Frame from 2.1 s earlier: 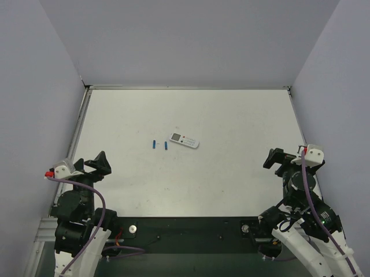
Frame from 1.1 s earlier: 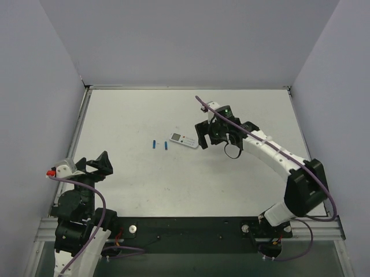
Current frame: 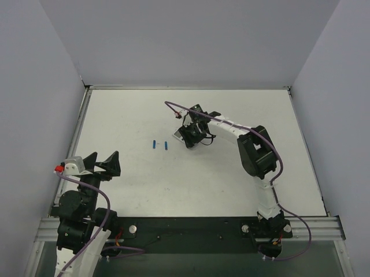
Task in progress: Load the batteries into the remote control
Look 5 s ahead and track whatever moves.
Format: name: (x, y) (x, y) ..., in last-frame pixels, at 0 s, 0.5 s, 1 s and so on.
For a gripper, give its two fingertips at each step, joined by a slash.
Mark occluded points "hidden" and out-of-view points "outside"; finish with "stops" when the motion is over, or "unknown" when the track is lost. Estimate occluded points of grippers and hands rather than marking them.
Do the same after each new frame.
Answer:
white remote control: (186, 140) (204, 149) (201, 149) (187, 149) (184, 154) (181, 156) (181, 159) (180, 159) (179, 157) (175, 156) (168, 157)
white battery cover: hidden hidden hidden hidden hidden hidden hidden hidden (185, 166) (182, 166) (176, 167)
robot's left gripper: (95, 152)/(116, 151) (111, 149)/(130, 153) (143, 141)/(156, 148) (171, 140)/(179, 150) (179, 139)/(185, 146) (178, 145)/(183, 147) (174, 149)/(181, 148) (173, 150)/(180, 148) (160, 143)/(170, 143) (165, 142)/(169, 147) (171, 144)/(170, 151)
robot's right gripper: (189, 147)/(195, 142) (209, 159)/(217, 157) (197, 156)/(203, 154) (189, 162)/(191, 158) (186, 167)/(188, 162) (184, 171)/(189, 162) (183, 177)/(191, 166) (184, 172)/(187, 168) (186, 168)/(189, 165) (180, 172)/(183, 169) (175, 173)/(177, 170)

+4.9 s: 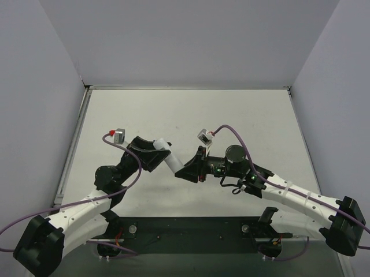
white remote control: (169, 157) (167, 158) (167, 162) (170, 163) (171, 164) (172, 168) stops
white battery cover: (176, 167) (175, 167) (175, 172) (177, 173) (178, 174) (178, 179) stops
robot's left gripper: (170, 143)/(169, 150) (168, 146)/(168, 148) (169, 151)/(170, 153) (172, 152)/(174, 152) (171, 152)/(174, 152) (174, 158)/(177, 158) (175, 159)/(178, 158) (175, 159)/(178, 159) (176, 160)/(179, 159) (176, 157)/(179, 157) (173, 156)/(177, 155)
robot's right gripper: (176, 173)/(177, 170) (175, 173)/(176, 170) (173, 172)/(178, 165) (172, 169)/(179, 162) (184, 180)/(190, 159) (186, 184)/(186, 167) (184, 184)/(183, 169) (183, 185)/(181, 171) (182, 182)/(182, 173) (183, 179)/(182, 173) (183, 175)/(183, 170)

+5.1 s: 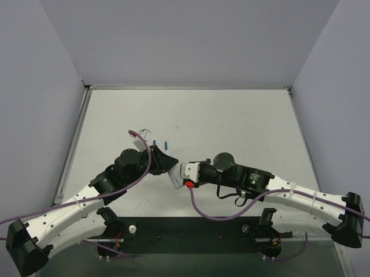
white remote control: (173, 170) (171, 172) (168, 172) (167, 171) (166, 171) (162, 169) (145, 167) (137, 171) (132, 173) (132, 175) (134, 178)
white battery cover: (177, 181) (176, 183) (174, 182) (173, 181) (173, 180) (174, 178) (193, 165) hidden (210, 164) stops
robot's left gripper: (173, 160)/(177, 160) (169, 165)/(173, 164) (166, 162)/(169, 160) (164, 161)/(168, 160) (164, 161)/(167, 160) (160, 159)/(162, 157) (139, 158)/(143, 156) (133, 162)/(136, 161) (127, 164)/(130, 162) (128, 167)/(132, 166) (131, 169)/(134, 168)
robot's right gripper: (183, 170)/(183, 165) (182, 177)/(185, 161) (172, 180)/(180, 168) (172, 180)/(178, 173) (173, 179)/(178, 173) (174, 179)/(178, 175) (201, 166)/(206, 163) (206, 168)/(214, 165) (194, 153)/(214, 148) (172, 145)/(190, 142) (165, 145)/(174, 143)

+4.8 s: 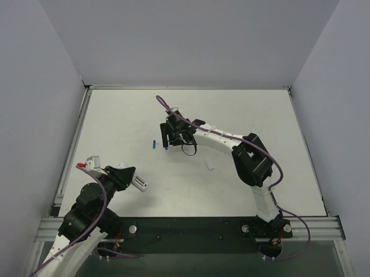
white remote control: (134, 177) (136, 179) (137, 180) (140, 180) (144, 179) (148, 178) (151, 178) (152, 178) (153, 179) (156, 177) (156, 174)
robot's left gripper: (130, 168)/(133, 167) (133, 171)/(136, 169) (134, 171)/(137, 170) (135, 172)/(139, 170) (141, 170)/(145, 169) (145, 168)/(148, 167) (148, 169)/(151, 168) (149, 170)/(152, 168) (150, 169)/(152, 168) (154, 168)/(156, 167) (155, 162)/(155, 162)
robot's right gripper: (165, 145)/(178, 142) (164, 146)/(172, 145) (165, 148)/(170, 147) (172, 152)/(175, 151) (197, 178)/(199, 177) (199, 185)/(202, 183) (200, 186)/(203, 184) (200, 186)/(203, 184) (200, 185)/(203, 183) (204, 188)/(206, 186) (187, 179)/(189, 176)

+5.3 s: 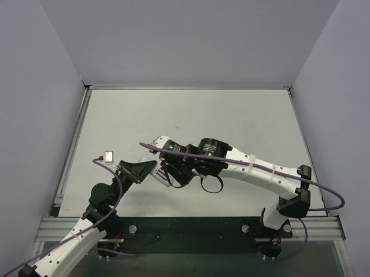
white remote control: (156, 172) (156, 171) (157, 171) (160, 172) (162, 174) (163, 173) (165, 173) (166, 175) (168, 179) (172, 183) (172, 186)
blue battery: hidden hidden hidden hidden hidden hidden hidden hidden (172, 183) (175, 189) (175, 191)
robot's left gripper: (155, 161)/(156, 160) (156, 159)/(156, 159) (156, 159)/(156, 159) (160, 162)/(161, 162) (161, 162)/(161, 162) (161, 162)/(161, 161) (162, 162)/(162, 161) (164, 163)/(163, 162) (167, 168)/(168, 167) (172, 173)/(172, 172) (174, 176)/(174, 174)
robot's right gripper: (178, 180)/(180, 178) (171, 186)/(173, 183) (171, 185)/(173, 182) (171, 184)/(173, 181) (172, 185)/(174, 182) (170, 187)/(174, 181) (170, 185)/(174, 179) (172, 183)/(178, 170) (181, 187)/(185, 163) (183, 189)/(180, 175) (181, 196)/(177, 186)

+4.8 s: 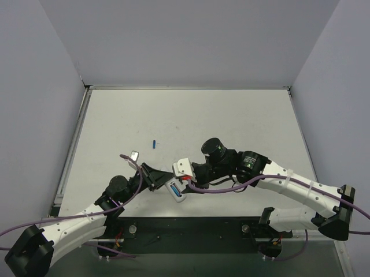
white remote control: (173, 185) (172, 186) (172, 186) (172, 186) (171, 186) (169, 187) (168, 187) (152, 175) (132, 174) (130, 178) (131, 180)
blue battery: (176, 191) (175, 192) (175, 192) (175, 192) hidden hidden (171, 193) (157, 179) (137, 179) (135, 183) (135, 186)
robot's left gripper: (173, 175)/(174, 173) (174, 176)/(174, 174) (174, 176)/(174, 174) (174, 176)/(174, 174) (174, 176)/(174, 175) (171, 177)/(172, 175) (169, 176)/(171, 175) (151, 166)/(153, 164) (128, 165)/(132, 163) (125, 169)/(130, 168) (127, 171)/(131, 170)
robot's right gripper: (182, 192)/(179, 181) (179, 198)/(176, 189) (179, 199)/(176, 191) (178, 198)/(176, 191) (177, 197)/(175, 193) (174, 197)/(173, 194) (170, 194)/(169, 188) (174, 160)/(183, 149) (161, 147)/(172, 142) (150, 143)/(159, 139) (153, 145)/(157, 143)

